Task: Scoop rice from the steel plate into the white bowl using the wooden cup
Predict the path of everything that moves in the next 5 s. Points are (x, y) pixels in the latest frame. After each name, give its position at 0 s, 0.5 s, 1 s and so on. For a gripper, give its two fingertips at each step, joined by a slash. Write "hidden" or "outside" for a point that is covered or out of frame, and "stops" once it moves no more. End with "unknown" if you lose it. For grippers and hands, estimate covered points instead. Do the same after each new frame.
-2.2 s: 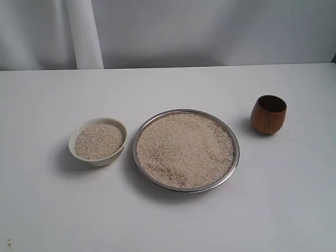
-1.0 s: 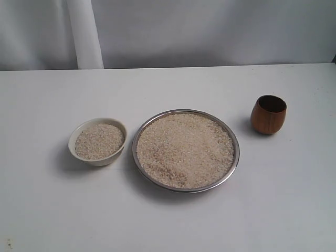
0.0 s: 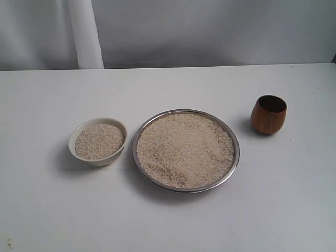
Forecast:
robot's right gripper: outside outside (305, 64)/(305, 64) (272, 80)/(314, 71) (280, 72)/(325, 67) (259, 116)/(297, 104) (263, 119)/(302, 110) (253, 112)/(288, 100) (247, 117)/(280, 105) (245, 112)/(274, 101) (248, 110)/(270, 103)

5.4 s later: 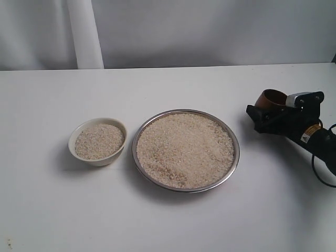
brown wooden cup: (271, 108) (259, 75) (249, 47) hidden hidden hidden hidden hidden (200, 137) (194, 137) (190, 125)
robot's right gripper: (248, 108)/(270, 103) (243, 85)/(267, 73) (234, 61)/(257, 32) (228, 72)/(225, 33) (232, 103)/(211, 77) (228, 134)/(209, 108) (220, 144)/(203, 117) (210, 152)/(197, 123) (201, 154)/(195, 123) (193, 157)/(191, 127) (185, 160)/(190, 129)

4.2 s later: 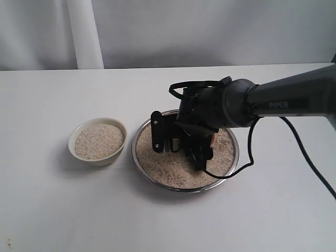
brown wooden cup: (198, 137) (191, 137) (189, 117) (188, 98) (186, 78) (150, 68) (128, 96) (111, 118) (117, 115) (124, 107) (115, 106)
robot's right gripper: (197, 155)/(194, 124) (191, 158)/(189, 127) (183, 158)/(194, 130) (178, 133)/(195, 107) (175, 98)/(196, 70) (141, 88)/(161, 57) (104, 114)/(115, 82) (114, 129)/(113, 96) (125, 122)/(117, 90) (131, 116)/(112, 88) (127, 113)/(103, 88)

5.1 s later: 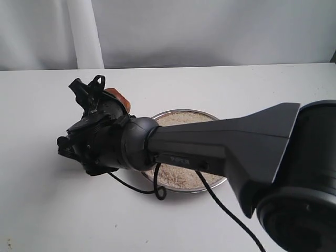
brown wooden cup: (113, 107) (104, 100) (146, 86) (188, 72) (205, 84) (214, 112) (212, 120) (211, 128) (208, 134) (202, 135) (194, 136)
robot's right gripper: (124, 113)/(99, 90) (116, 104)/(85, 84) (113, 112)/(92, 82) (183, 81)/(183, 43) (207, 107)/(206, 74) (226, 126)/(216, 96) (225, 122)/(214, 92) (224, 135)/(211, 106) (214, 145)/(203, 117) (205, 151)/(195, 123) (197, 157)/(189, 128)

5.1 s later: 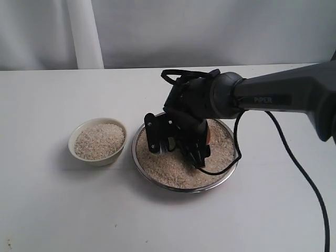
brown wooden cup: (193, 137) (185, 134) (184, 134) (190, 128) (189, 101) (165, 77) (132, 77) (113, 105) (108, 116) (108, 109) (106, 109)
robot's right gripper: (196, 158)/(189, 128) (183, 161)/(182, 131) (178, 157)/(186, 128) (186, 154)/(201, 127) (182, 111)/(203, 82) (153, 106)/(173, 75) (128, 87)/(145, 56) (112, 119)/(115, 87) (121, 121)/(111, 90) (122, 115)/(103, 87) (116, 118)/(93, 92)

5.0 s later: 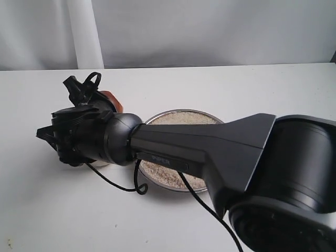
brown wooden cup: (106, 109) (105, 96) (103, 103) (103, 103) (104, 105) (185, 66) (222, 87) (220, 104) (212, 114) (205, 123) (199, 129)
robot's right gripper: (116, 118)/(93, 92) (116, 105)/(91, 79) (116, 111)/(87, 88) (117, 104)/(87, 83) (113, 108)/(91, 78) (190, 82)/(198, 49) (224, 109)/(227, 78) (223, 119)/(214, 90) (219, 119)/(205, 92) (208, 125)/(193, 99) (205, 139)/(192, 112)

